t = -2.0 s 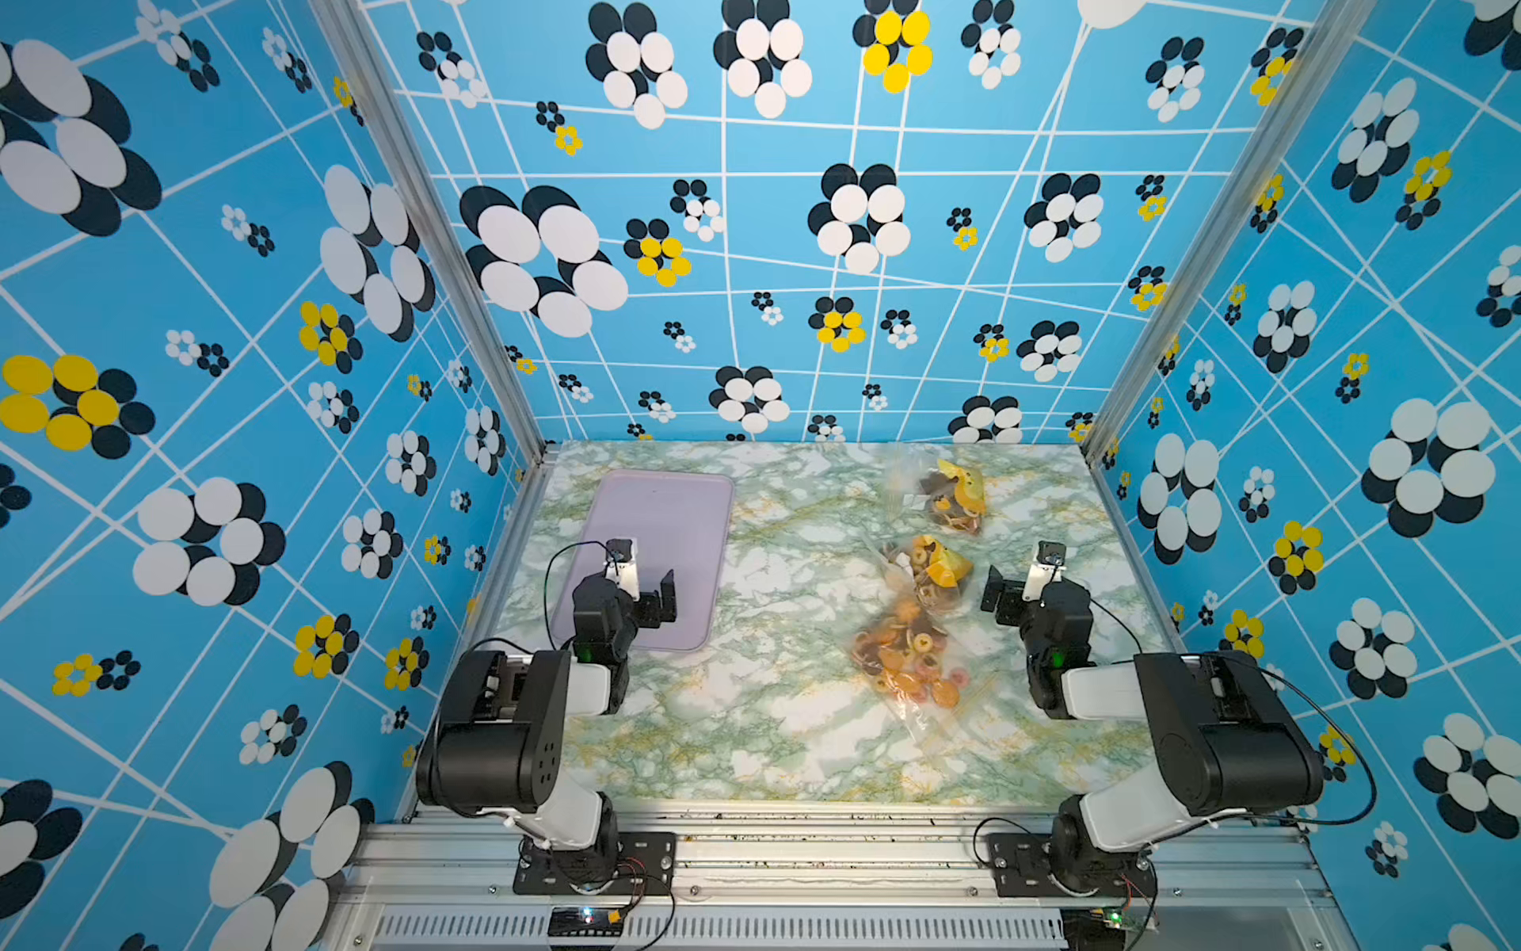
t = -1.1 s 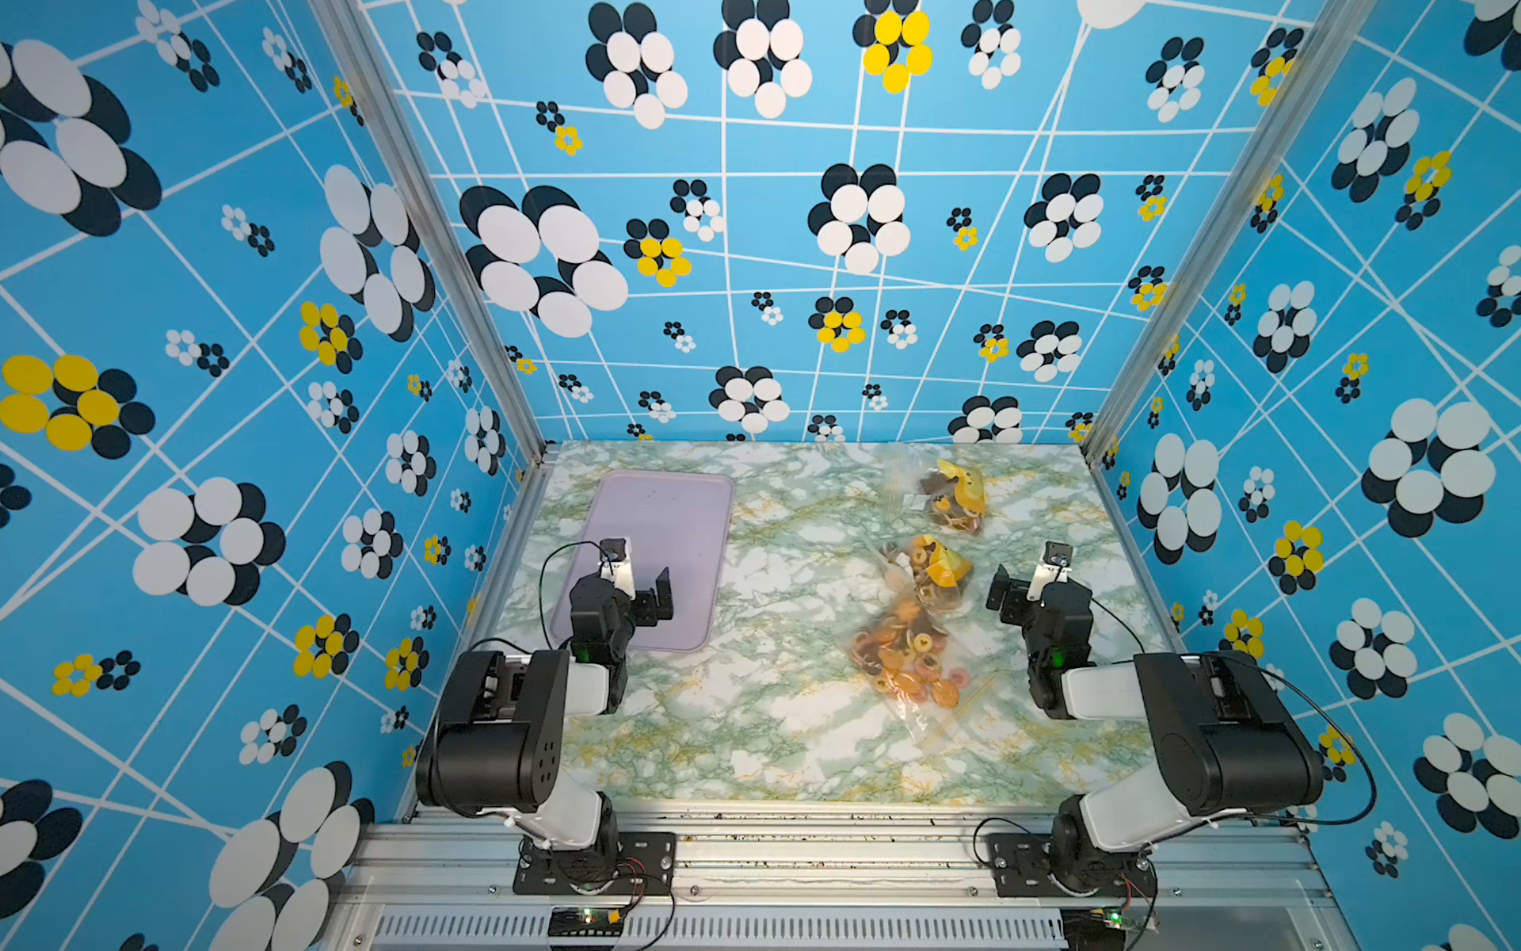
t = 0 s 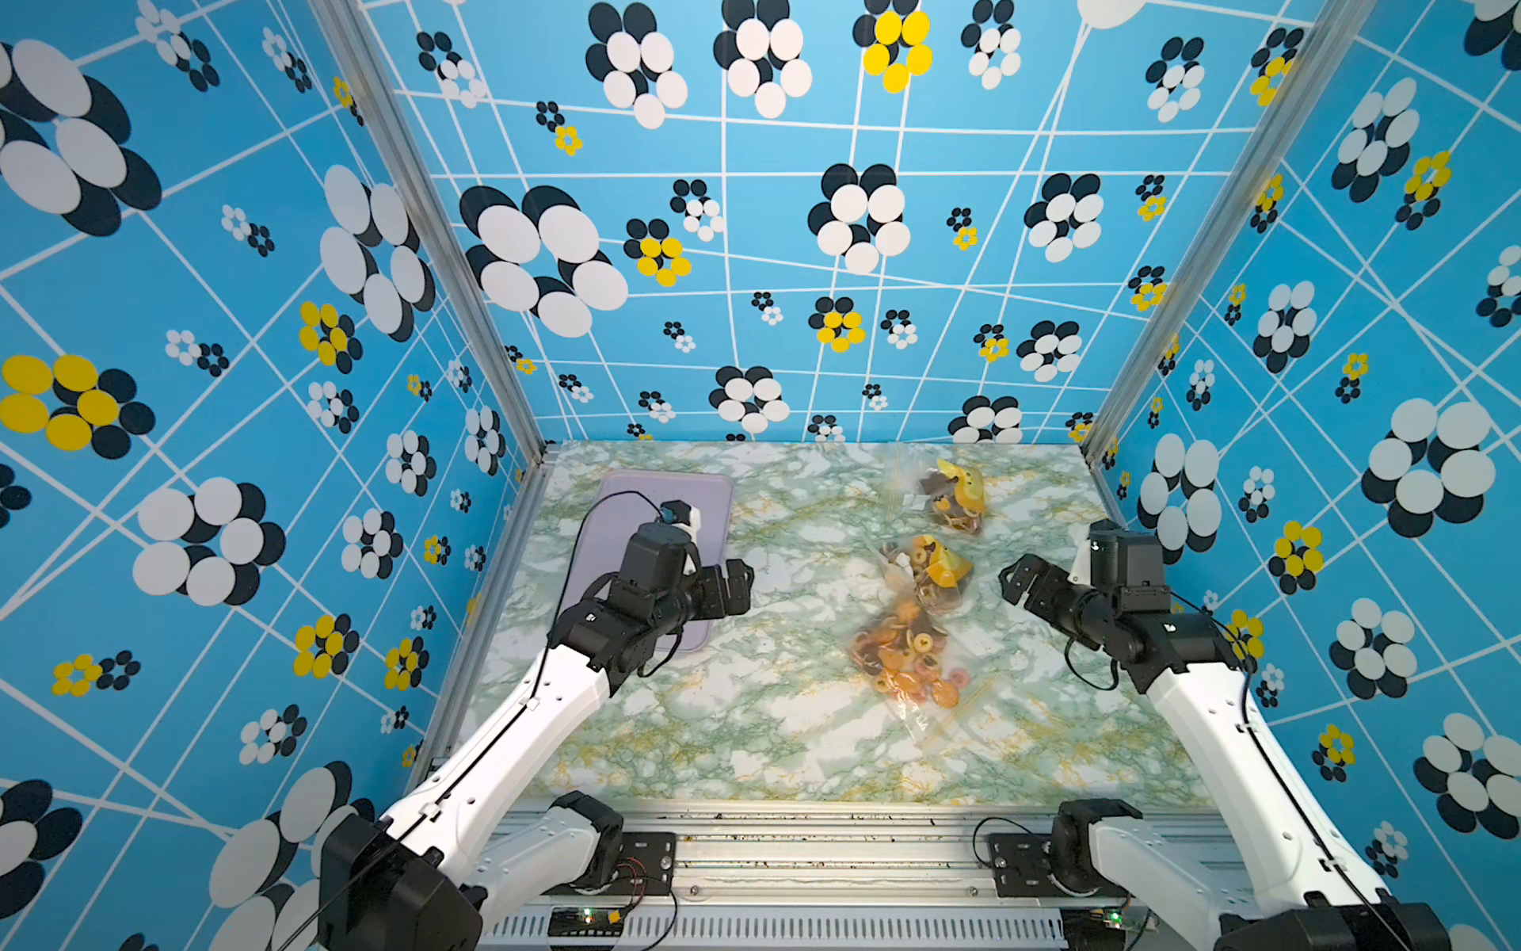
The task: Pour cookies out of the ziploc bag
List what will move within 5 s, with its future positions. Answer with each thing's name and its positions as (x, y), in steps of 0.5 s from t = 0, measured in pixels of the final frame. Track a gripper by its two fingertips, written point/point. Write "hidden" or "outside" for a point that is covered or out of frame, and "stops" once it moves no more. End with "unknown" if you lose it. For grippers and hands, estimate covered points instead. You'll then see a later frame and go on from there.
clear ziploc bag of orange and brown cookies: (908, 654) (908, 654) (905, 654) (901, 652) (889, 650) (856, 628) (814, 642) (790, 630) (794, 612) stops
robot's left gripper: (694, 579)/(751, 574) (781, 643)/(835, 638) (769, 607)/(820, 596) (719, 587)/(769, 571) (711, 591)/(761, 574) (694, 597)/(744, 579) (671, 615)/(721, 595) (676, 643)/(725, 620) (643, 647)/(687, 611) stops
robot's right gripper: (1002, 575)/(1056, 607) (955, 665)/(1012, 690) (932, 708)/(974, 728) (923, 703)/(952, 720) (896, 708)/(903, 712) (818, 663)/(819, 664) (761, 610)/(789, 632) (813, 675)/(866, 650) (787, 693)/(817, 661) (773, 698)/(793, 677) (776, 702)/(794, 685)

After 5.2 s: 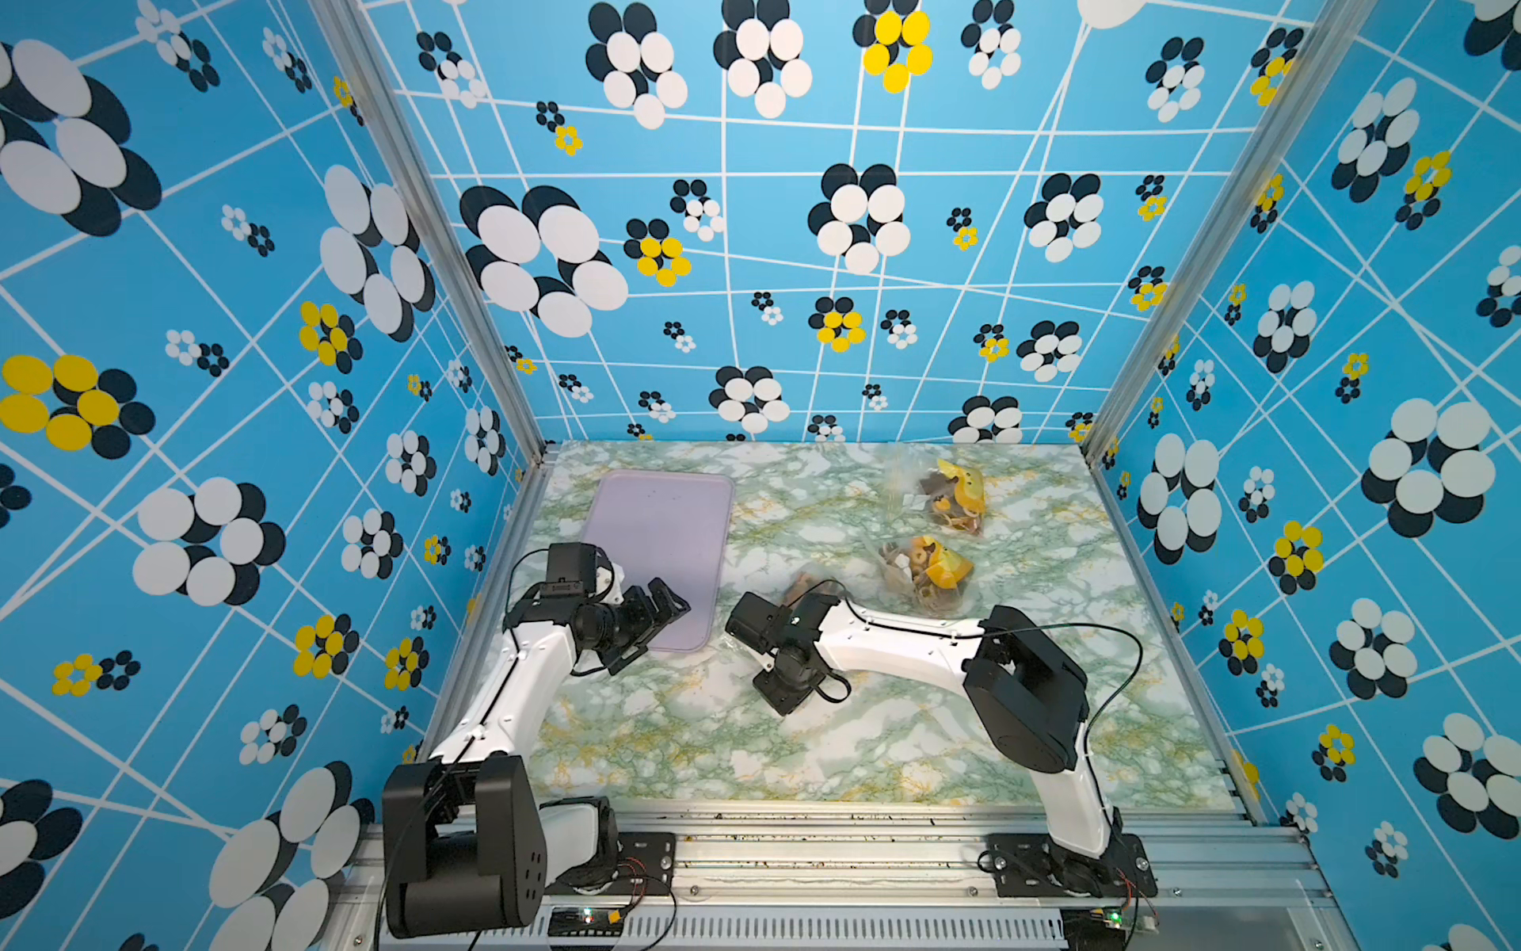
clear ziploc bag of orange and brown cookies: (799, 606) (804, 611) (818, 609) (867, 602) (922, 614) (918, 654) (906, 668) stops
lavender plastic tray: (649, 559) (649, 559) (649, 559) (649, 559) (649, 559) (649, 559) (649, 559) (649, 559) (654, 564) (681, 582) (730, 614)
robot's left gripper: (648, 646)/(687, 608) (648, 646)/(687, 608) (667, 642)/(707, 607) (695, 629)/(736, 598) (705, 618)/(747, 588) (681, 609)/(731, 588) (697, 623)/(732, 618) (707, 617)/(719, 616) (722, 618)/(725, 617) (753, 643)/(755, 643) (804, 687)/(806, 687)
robot's right gripper: (779, 699)/(793, 685) (787, 691)/(788, 691) (826, 632)/(827, 632) (895, 582)/(896, 582) (949, 574)/(951, 574) (910, 617)/(921, 619) (898, 605)/(937, 614) (910, 604)/(959, 612) (915, 602)/(967, 612) stops

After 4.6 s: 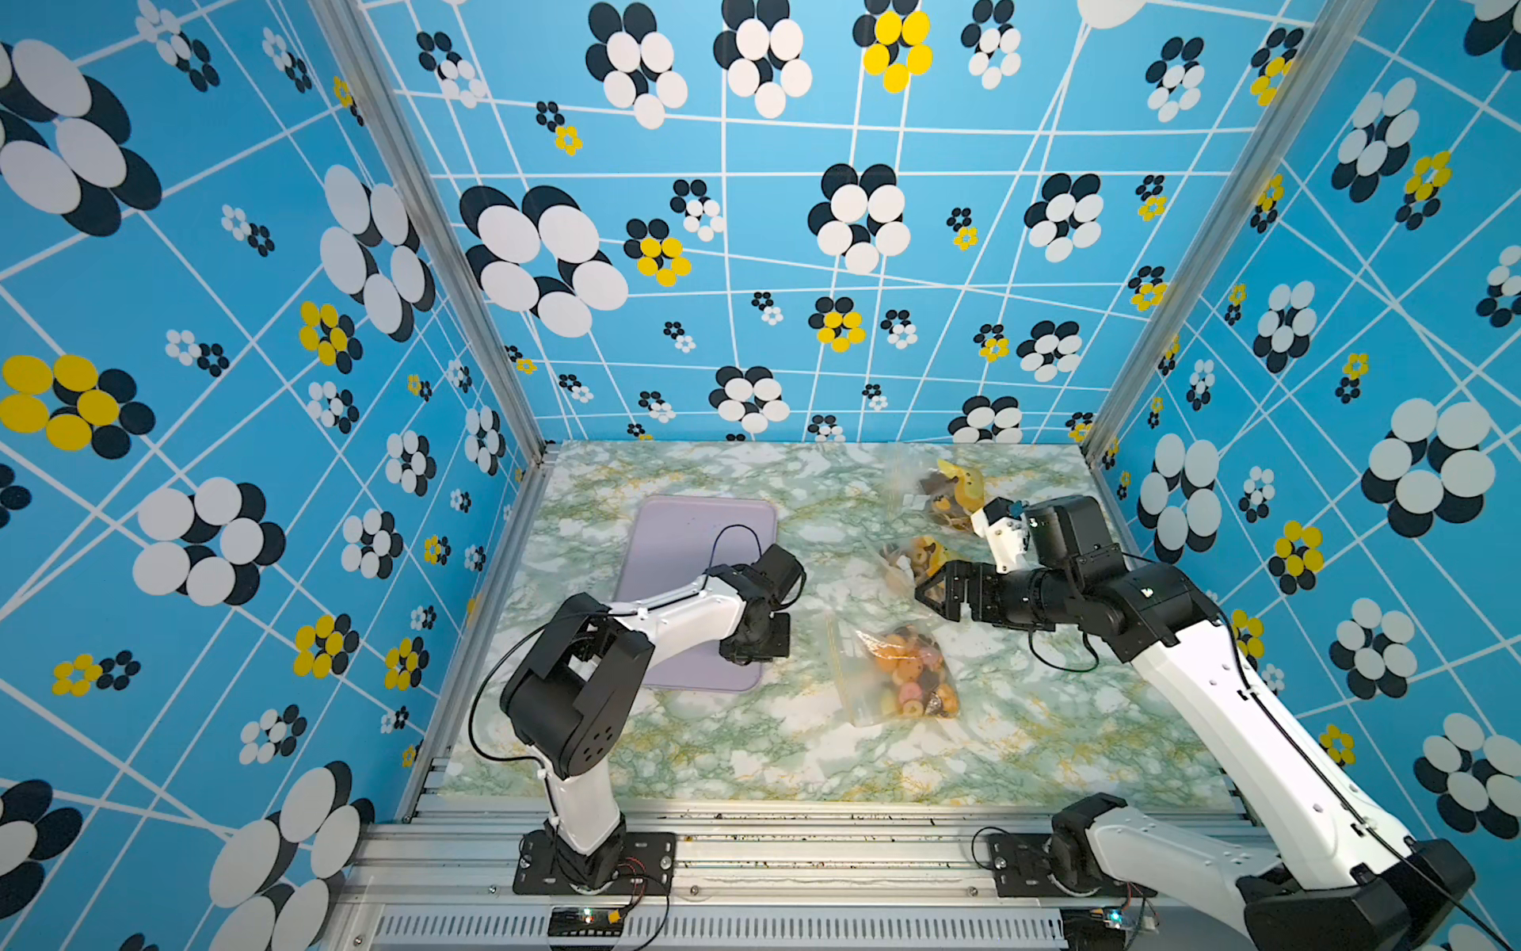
lavender plastic tray: (694, 590) (739, 621) (745, 620) stops
robot's left gripper: (764, 654)/(767, 654) (812, 691)/(815, 691) (837, 682)/(839, 682) (820, 662)/(852, 659) (766, 628)/(816, 610) (798, 648)/(817, 638) (822, 657)/(832, 652) stops
robot's right gripper: (918, 594)/(969, 603) (917, 592)/(970, 602) (934, 604)/(990, 613) (945, 615)/(1001, 624) (899, 617)/(953, 624) (847, 647)/(902, 648) (838, 661)/(880, 661) (835, 664)/(867, 665) (835, 670)/(862, 671) stops

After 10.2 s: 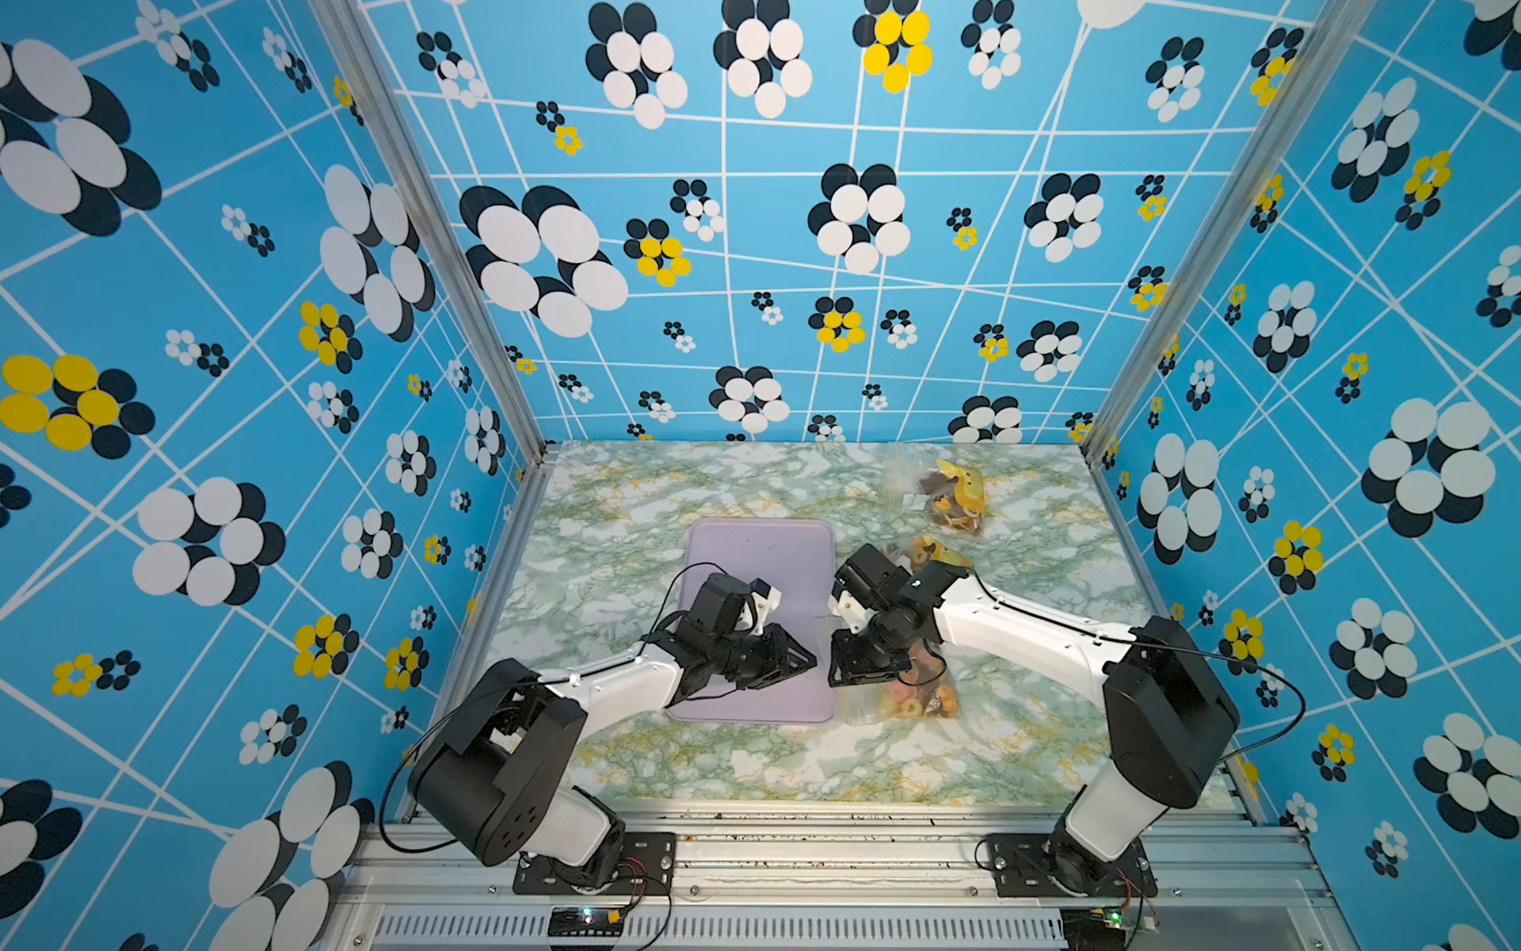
robot's right gripper: (831, 683)/(851, 681) (840, 684)/(845, 683) (843, 683)/(845, 683) (845, 685)/(846, 685) (846, 686)/(846, 685) (842, 685)/(849, 685) (836, 684)/(845, 683) (839, 681)/(840, 681) (846, 673)/(847, 673) (866, 652)/(867, 651) (888, 628)/(889, 628)

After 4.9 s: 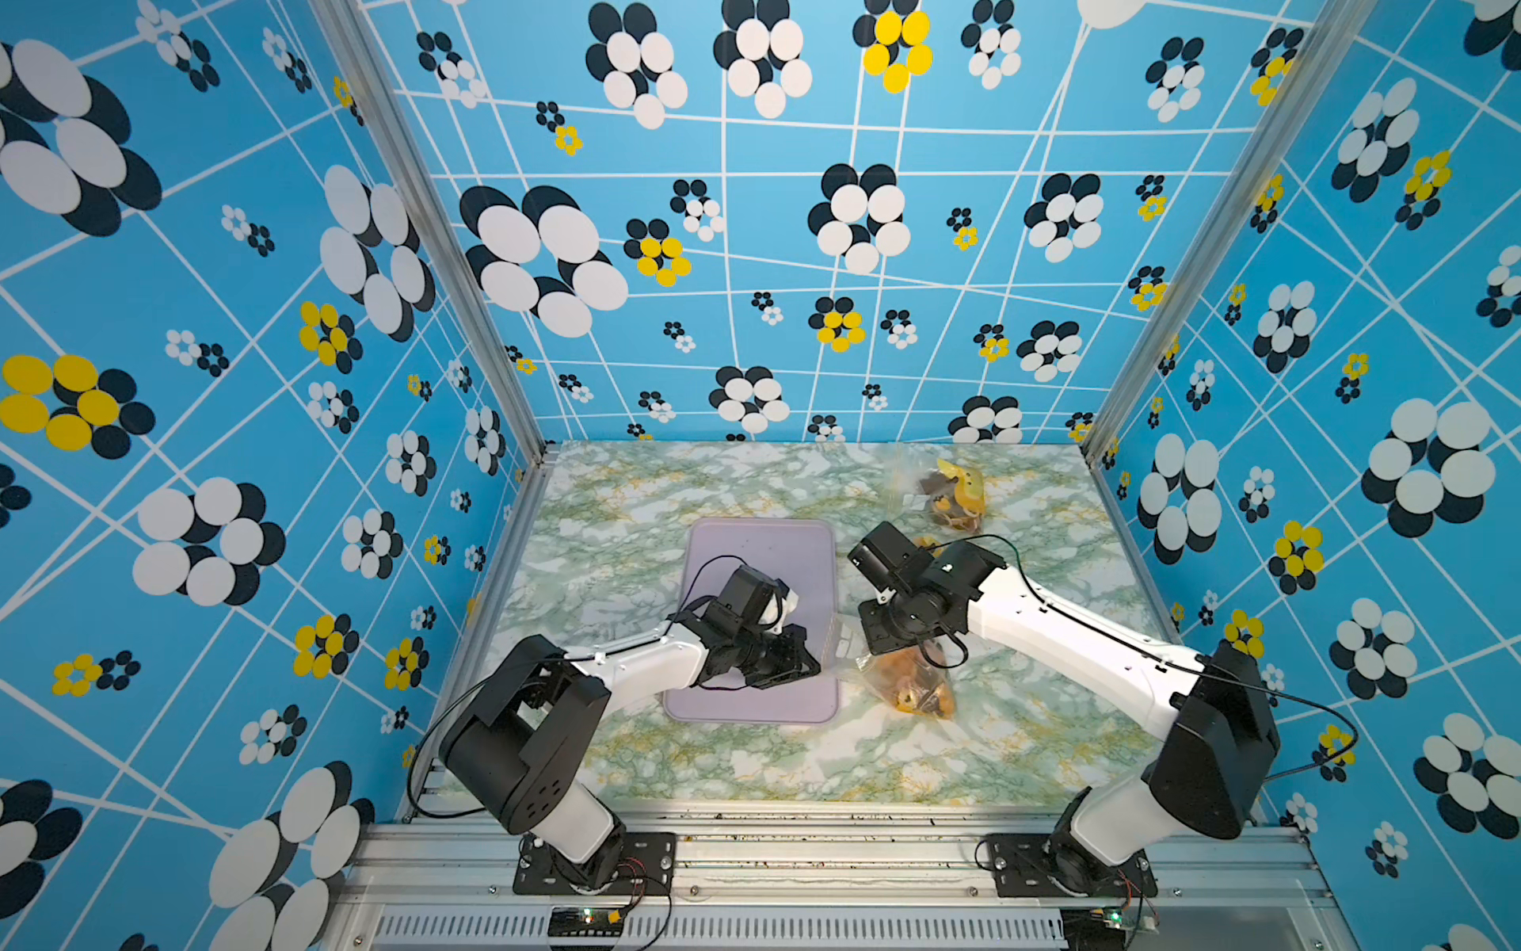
clear ziploc bag of orange and brown cookies: (901, 670) (898, 668) (891, 670) (889, 670) (889, 670) (892, 670) (892, 668) (870, 658) (838, 656) (834, 656) (823, 644)
robot's left gripper: (819, 670)/(819, 670) (817, 670)/(817, 669) (781, 643)/(828, 639) (808, 651)/(857, 649) (855, 658)/(896, 664) (877, 687)/(891, 690) (912, 684)/(912, 684) (850, 625)/(850, 625) (813, 634)/(814, 634) (803, 636)/(803, 635) (793, 634)/(793, 634)
robot's right gripper: (884, 632)/(884, 632) (895, 623)/(896, 622) (844, 626)/(883, 621) (924, 629)/(986, 638) (952, 654)/(1015, 670) (955, 669)/(1016, 688) (956, 674)/(1017, 695) (933, 670)/(989, 689) (872, 659)/(914, 681) (838, 677)/(875, 699) (812, 643)/(831, 660)

